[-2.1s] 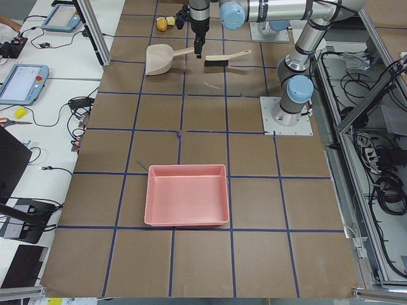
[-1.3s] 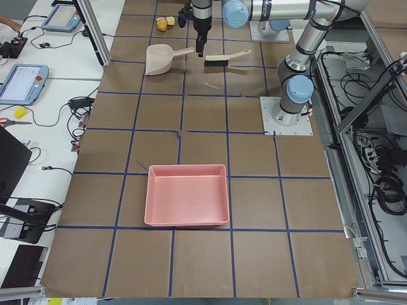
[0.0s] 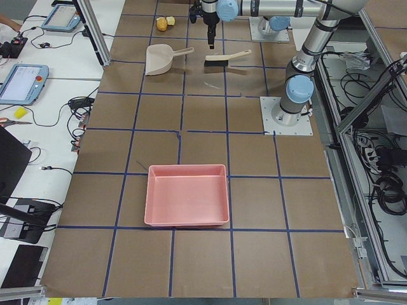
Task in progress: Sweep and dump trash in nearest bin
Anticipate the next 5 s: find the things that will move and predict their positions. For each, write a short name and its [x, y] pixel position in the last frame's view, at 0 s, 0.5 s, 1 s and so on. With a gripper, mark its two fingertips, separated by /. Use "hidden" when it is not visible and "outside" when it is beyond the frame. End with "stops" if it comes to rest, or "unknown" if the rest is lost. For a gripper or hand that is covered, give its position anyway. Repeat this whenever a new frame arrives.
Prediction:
hand brush with black bristles: [223, 59] [223, 59] [223, 59] [223, 59] [223, 59] [223, 59] [223, 59] [223, 59] [221, 57] [220, 54] [219, 52]
robot's left gripper: [215, 49]/[216, 38] [226, 46]/[227, 35] [235, 50]/[236, 39] [242, 55]/[242, 44] [243, 57]/[243, 47] [245, 59]/[243, 49] [245, 59]/[244, 49] [244, 57]/[244, 54] [243, 56]/[242, 53] [244, 53]/[243, 50] [244, 50]/[244, 47]

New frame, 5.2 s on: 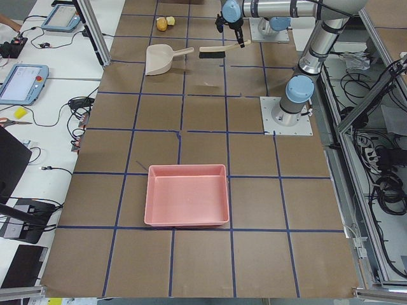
hand brush with black bristles: [219, 51] [210, 60] [202, 70] [200, 73] [200, 73] [199, 72] [199, 70] [199, 67] [196, 62] [188, 51] [181, 42]
beige dustpan: [163, 58] [163, 58] [163, 58] [163, 58] [163, 58] [162, 58] [159, 48] [154, 33] [160, 14] [166, 3] [167, 2]
robot's left gripper: [243, 48]/[243, 45] [235, 51]/[234, 48] [226, 63]/[225, 60] [224, 67]/[223, 63] [224, 67]/[223, 63] [224, 66]/[223, 62] [224, 64]/[223, 60] [224, 63]/[224, 59] [222, 61]/[221, 57] [213, 52]/[213, 49] [200, 38]/[200, 35]
robot's right gripper: outside [188, 20]/[189, 13] [182, 45]/[183, 36] [184, 55]/[184, 45] [186, 58]/[186, 50] [186, 58]/[186, 53] [184, 54]/[184, 51] [178, 29]/[178, 26] outside outside outside

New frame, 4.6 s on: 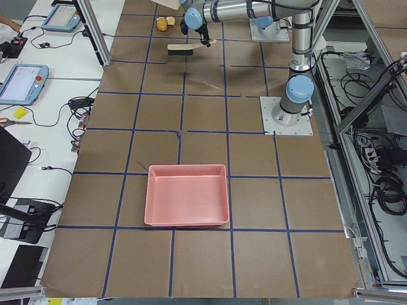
hand brush with black bristles: [186, 48] [179, 40] [172, 31] [171, 28] [173, 27] [174, 24] [178, 18] [181, 13] [185, 11] [179, 17] [174, 22]
beige dustpan: [168, 1] [167, 2] [166, 4] [166, 6] [167, 8] stops
small bread piece: [170, 21] [170, 21] [170, 21] [170, 21] [170, 21] [171, 20] [172, 18] [173, 16] [174, 14] stops
small yellow sponge piece: [161, 20] [161, 20] [161, 20] [161, 19] [161, 19] [161, 17] [159, 14] stops
robot's left gripper: [210, 49]/[210, 45] [198, 36]/[198, 33] [192, 28]/[192, 25] [190, 26]/[190, 23] [193, 27]/[192, 24] [194, 26]/[194, 22] [197, 20]/[197, 17] [199, 23]/[201, 20] [203, 17]/[204, 14] [198, 15]/[198, 11] [193, 22]/[192, 19]

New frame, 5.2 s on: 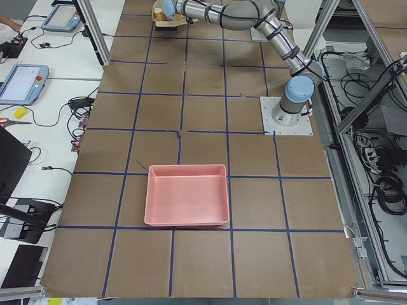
hand brush with black bristles: [172, 24] [176, 24] [179, 23] [179, 22] [177, 22] [173, 24] [171, 21] [172, 20] [174, 15] [175, 10] [180, 16]
robot's left gripper: [192, 24]/[192, 21] [195, 26]/[194, 23] [200, 22]/[200, 19] [200, 21]/[200, 18] [197, 23]/[196, 19] [193, 23]/[192, 20] [192, 20]/[192, 17] [194, 21]/[194, 18] [196, 20]/[196, 17] [199, 19]/[200, 16] [190, 16]/[191, 12]

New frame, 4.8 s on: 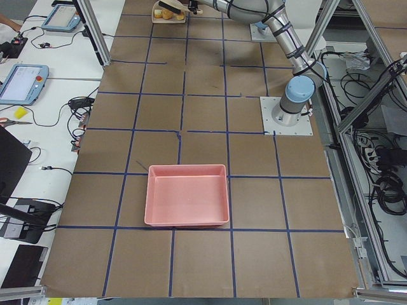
hand brush with black bristles: [176, 7] [184, 26] [192, 45] [208, 55] [216, 57] [218, 56] [220, 55] [223, 56] [225, 59] stops
robot's left gripper: [197, 15]/[198, 12] [189, 22]/[189, 18] [212, 41]/[211, 38] [232, 54]/[231, 51] [240, 52]/[239, 49] [240, 50]/[239, 46] [243, 49]/[242, 46] [245, 52]/[244, 48] [248, 55]/[247, 52] stops

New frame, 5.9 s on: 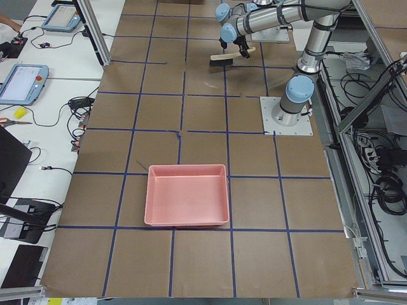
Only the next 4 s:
beige dustpan: hidden hidden hidden [162, 13] [158, 33] [160, 45] [164, 55] stops
robot's left gripper: [247, 57]/[247, 48] [234, 50]/[234, 39] [214, 51]/[214, 41] [204, 65]/[204, 53] [203, 68]/[205, 56] [204, 68]/[206, 56] [204, 68]/[206, 56] [200, 63]/[203, 51] [197, 59]/[200, 46]
robot's right gripper: outside outside outside outside [180, 25]/[180, 22] [186, 47]/[185, 44] [187, 50]/[187, 47] stops

